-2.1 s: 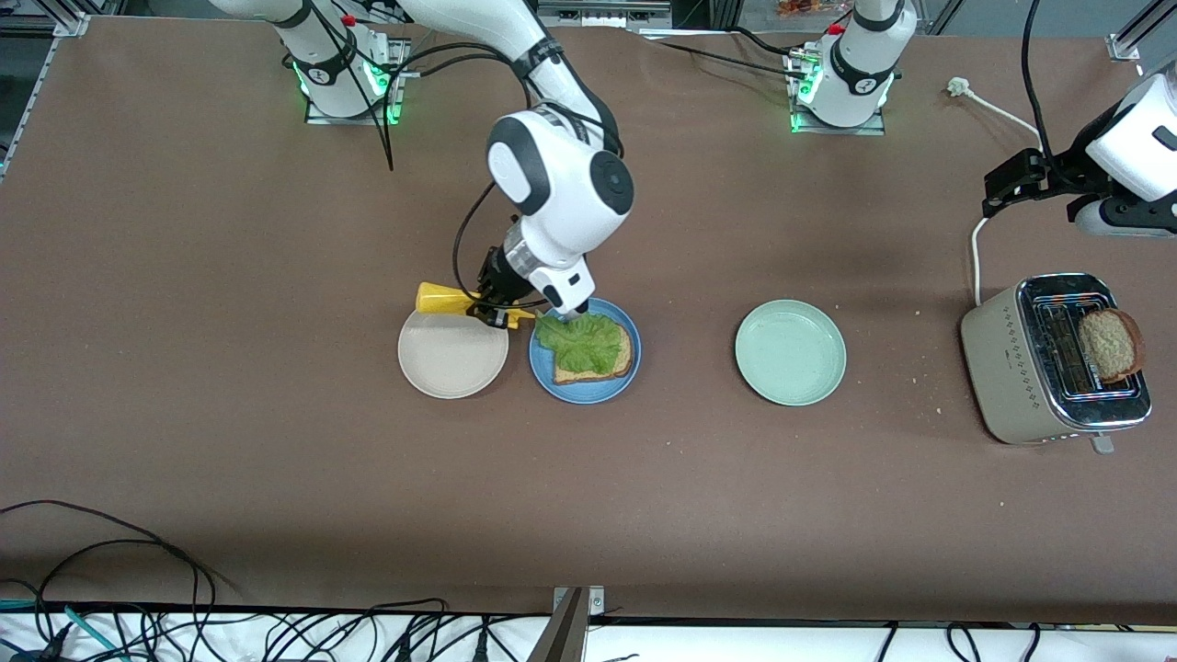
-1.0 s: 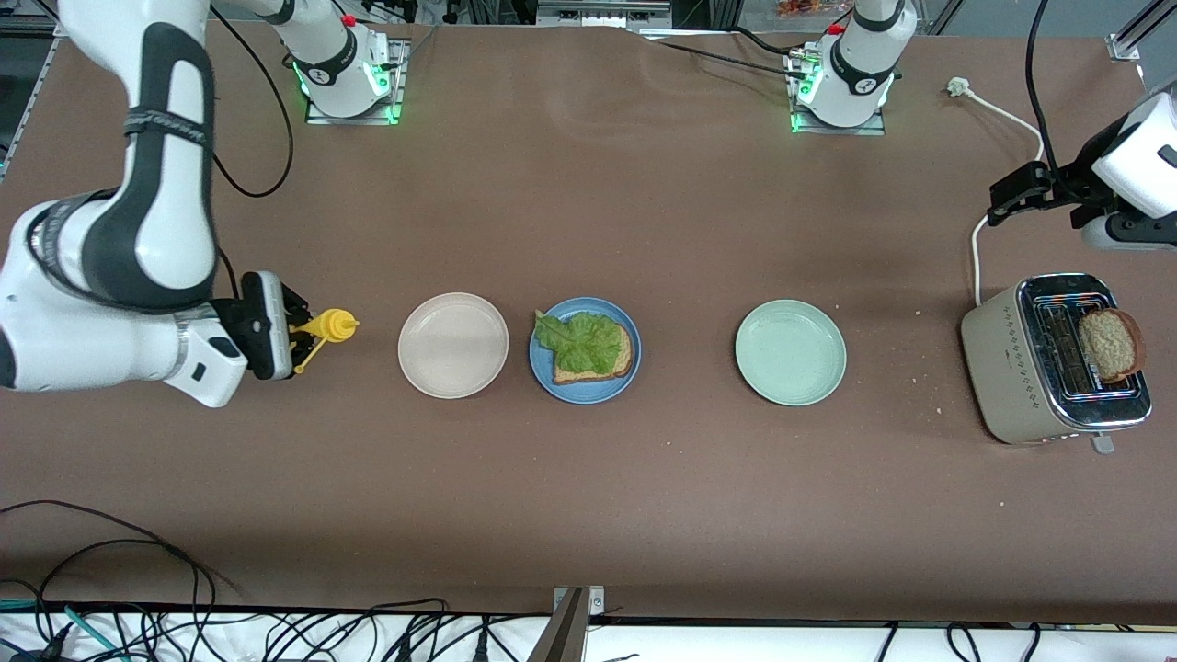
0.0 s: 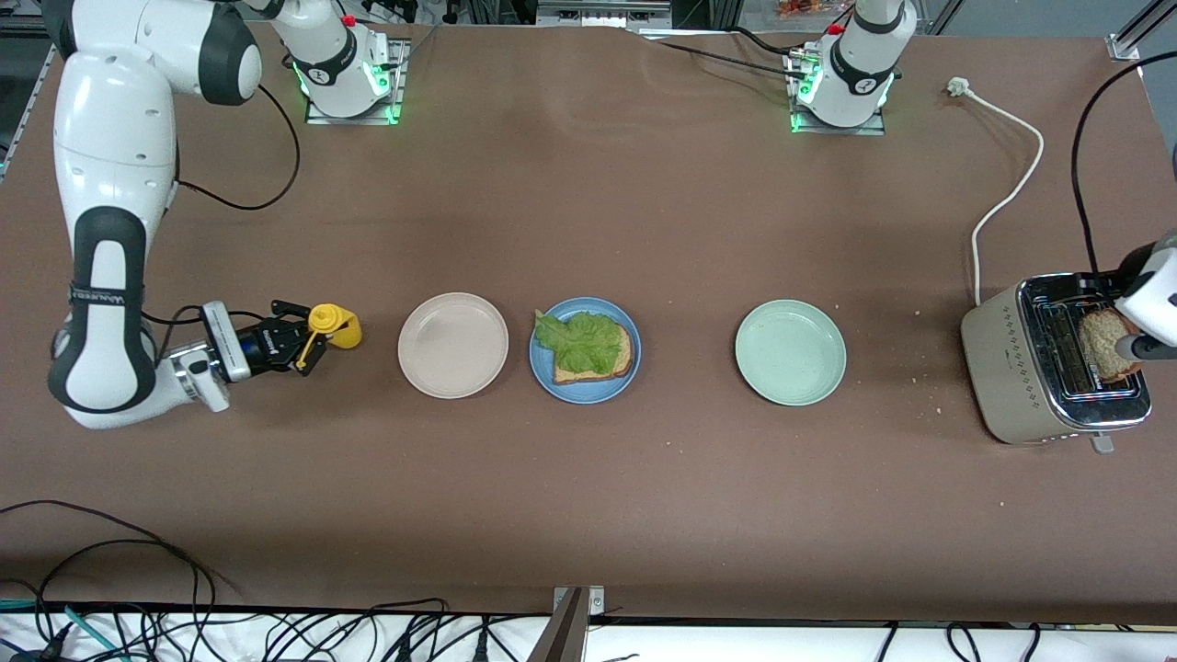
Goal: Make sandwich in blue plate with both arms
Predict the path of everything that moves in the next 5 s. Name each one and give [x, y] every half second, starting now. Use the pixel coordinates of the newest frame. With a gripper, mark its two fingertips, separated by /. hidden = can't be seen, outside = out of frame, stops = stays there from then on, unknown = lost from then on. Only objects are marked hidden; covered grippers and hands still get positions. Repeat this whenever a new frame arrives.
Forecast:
slice of bread: [1109, 344] [1109, 344] [1109, 344] [1109, 344] [1110, 344] [1114, 345] [1121, 347] [1133, 334] [1115, 323] [1065, 330] [948, 333]
robot's left gripper: [1054, 297]/[1130, 293] [1110, 306]/outside [1120, 318]/outside [1115, 333]/outside [1115, 336]/[1157, 332] [1125, 337]/[1133, 337] [1141, 341]/[1147, 341] [1172, 320]/outside outside [1136, 307]/[1143, 308] [984, 322]/[990, 323]
robot's right gripper: [345, 321]/[343, 317] [359, 319]/[357, 315] [366, 327]/[358, 307] [343, 350]/[327, 305] [284, 355]/[271, 306] [236, 340]/[227, 284] [192, 329]/[198, 271] [135, 299]/[172, 250] [120, 258]/[186, 234] [110, 225]/[179, 220] [97, 209]/[168, 211]

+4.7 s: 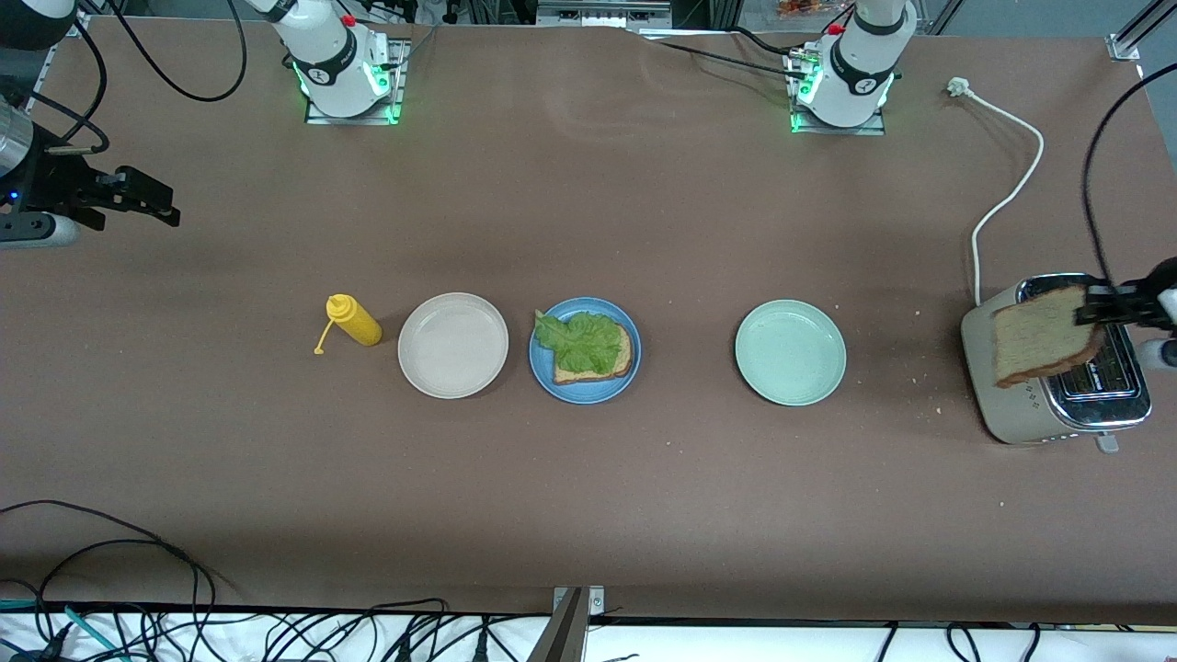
slice of bread: [1045, 333] [886, 333] [743, 325] [611, 318] [567, 322] [568, 336] stops
robot's left gripper: [1084, 316]/[1090, 317] [906, 315]/[912, 316] [726, 306]/[731, 307] [631, 306]/[635, 306] [586, 311]/[590, 311] [585, 324]/[589, 323] [593, 342]/[620, 339] [611, 355]/[651, 351] [700, 389]/[740, 383] [840, 387]/[877, 379] [911, 322]/[969, 324]

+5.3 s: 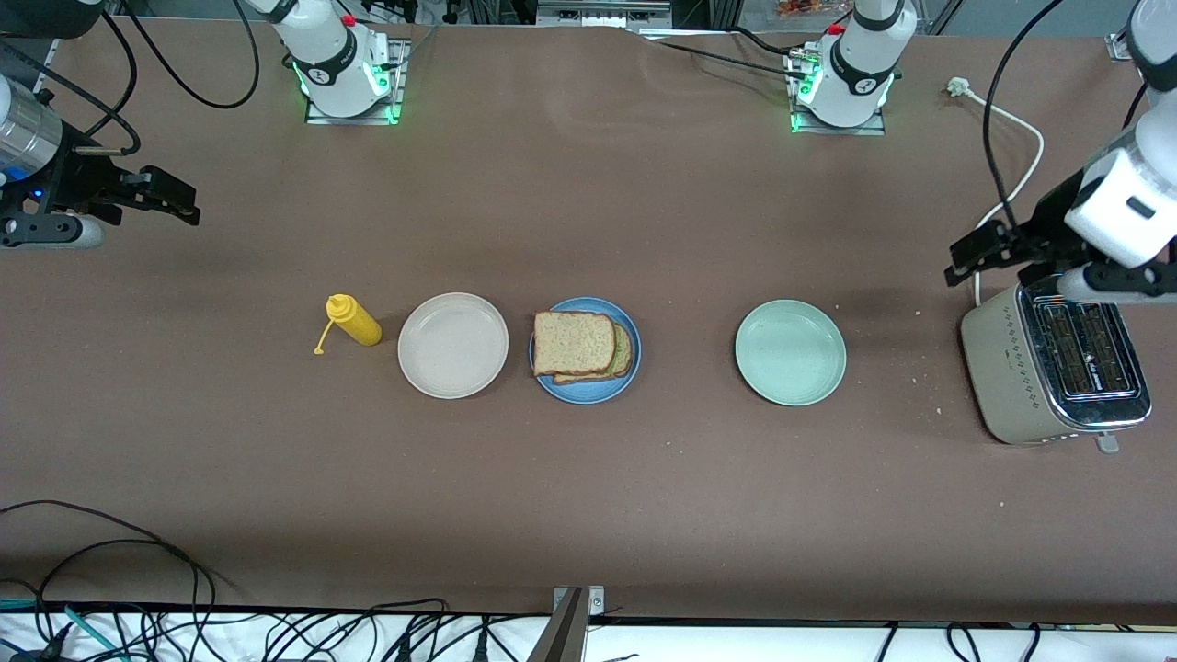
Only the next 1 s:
robot's left gripper: [948, 279]/[1016, 281] [980, 225]/[1057, 225] [991, 196]/[1069, 195]

